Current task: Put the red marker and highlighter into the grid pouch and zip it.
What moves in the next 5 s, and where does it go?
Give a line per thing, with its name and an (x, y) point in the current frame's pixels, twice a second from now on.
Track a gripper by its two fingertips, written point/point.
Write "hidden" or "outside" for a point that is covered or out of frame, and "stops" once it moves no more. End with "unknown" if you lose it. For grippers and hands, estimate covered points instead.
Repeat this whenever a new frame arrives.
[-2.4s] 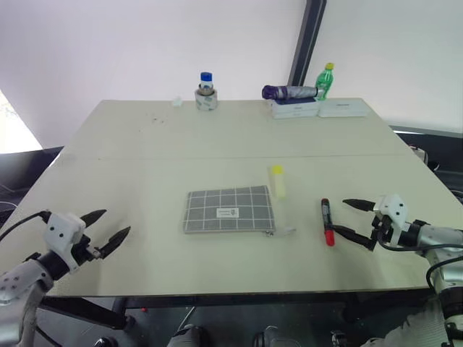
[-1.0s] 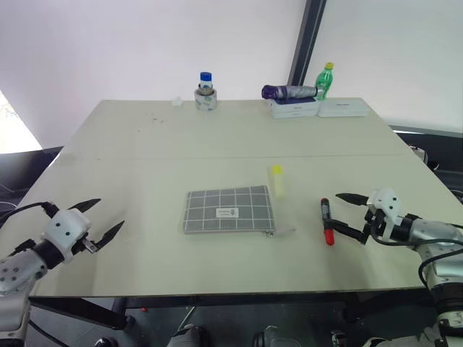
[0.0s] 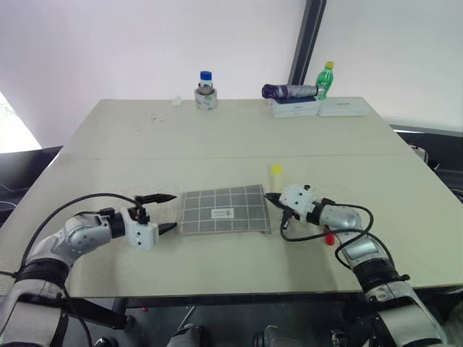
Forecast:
gray grid zipper pouch: (224, 210) (222, 210) (221, 212) (221, 210) (217, 208) (214, 206) (215, 206) (215, 202) (219, 203) (218, 197) (218, 193)
left gripper: (177, 197)/(177, 223) (186, 197)/(186, 224) (194, 201)/(191, 225) (194, 213)/(192, 223) (190, 216)/(188, 221) (186, 215)/(185, 220) (187, 216)/(186, 221) (192, 218)/(190, 223) (195, 213)/(194, 218) (194, 204)/(194, 210) (194, 201)/(195, 206)
right gripper: (265, 194)/(265, 197) (261, 193)/(261, 195) (258, 191)/(258, 195) (259, 186)/(256, 194) (264, 194)/(255, 210) (264, 200)/(251, 219) (256, 209)/(251, 216) (239, 202)/(237, 205) (219, 215)/(216, 219) (198, 215)/(195, 225) (207, 203)/(202, 225)

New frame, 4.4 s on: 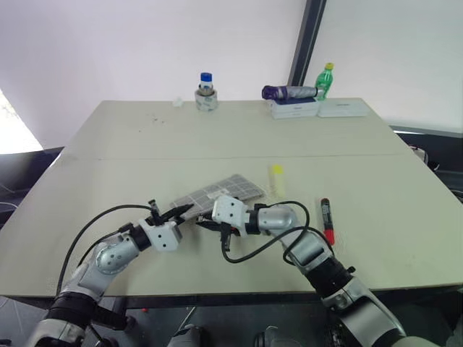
gray grid zipper pouch: (218, 197) (218, 194) (218, 185) (215, 187) (213, 190) (214, 193) (215, 192) (215, 188) (214, 188) (213, 192) (214, 198)
yellow highlighter: (278, 181) (278, 181) (278, 181) (278, 181) (278, 181) (278, 181) (279, 177) (256, 191) (245, 196) (246, 200) (244, 209)
left gripper: (194, 205)/(194, 210) (195, 202)/(195, 207) (190, 197)/(192, 202) (186, 199)/(188, 204) (183, 202)/(184, 206) (183, 205)/(185, 209) (184, 204)/(186, 208) (185, 198)/(187, 202) (186, 201)/(188, 206) (188, 206)/(189, 212) (190, 209)/(190, 215)
right gripper: (198, 216)/(195, 223) (197, 210)/(195, 231) (247, 177)/(234, 202) (278, 183)/(256, 201) (296, 183)/(269, 195) (285, 181)/(266, 187) (285, 182)/(275, 185) (269, 194)/(260, 203) (259, 197)/(252, 208) (260, 200)/(253, 211) (257, 206)/(252, 218)

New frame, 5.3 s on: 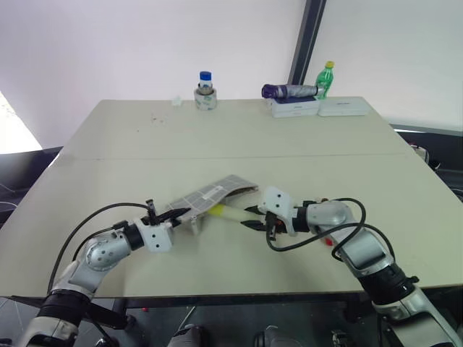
gray grid zipper pouch: (214, 199) (220, 191) (220, 192) (218, 191) (219, 197) (223, 198) (226, 199) stops
yellow highlighter: (231, 213) (242, 206) (264, 201) (259, 199) (252, 202) (230, 206) (233, 203) stops
black marker with red cap: (328, 222) (328, 222) (328, 222) (328, 222) (328, 222) (328, 222) (328, 222) (328, 222) (328, 222) (321, 215) (298, 204)
left gripper: (191, 209)/(191, 215) (192, 203)/(194, 208) (190, 203)/(192, 208) (190, 202)/(191, 207) (194, 207)/(194, 213) (198, 207)/(198, 212) stops
right gripper: (244, 209)/(240, 222) (257, 201)/(254, 215) (279, 198)/(275, 211) (274, 195)/(269, 208) (265, 197)/(261, 209) (243, 198)/(240, 213) (273, 189)/(264, 211) (308, 188)/(291, 211) (344, 212)/(311, 218) (329, 213)/(307, 217) (303, 204)/(296, 207)

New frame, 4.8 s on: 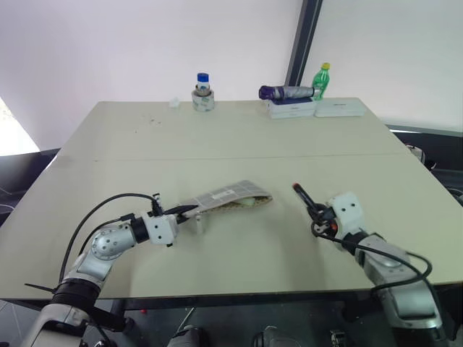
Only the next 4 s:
gray grid zipper pouch: (227, 198) (230, 197) (234, 197) (234, 204) (238, 203) (250, 202) (249, 204) (243, 205) (237, 207)
black marker with red cap: (310, 205) (280, 202) (250, 199) (237, 206) (240, 206) (252, 205) hidden hidden hidden
left gripper: (198, 205)/(198, 211) (202, 207)/(202, 213) (207, 209)/(206, 215) (209, 209)/(209, 215) (211, 210)/(211, 215) (224, 207)/(223, 212) (219, 206)/(218, 215) (209, 206)/(208, 219) (198, 205)/(198, 223)
right gripper: (316, 205)/(307, 209) (284, 201)/(278, 205) (251, 197)/(249, 202) (233, 202)/(229, 210) (256, 191)/(249, 214) (247, 222)/(236, 238) (257, 225)/(247, 237) (274, 219)/(267, 227) (291, 213)/(287, 218)

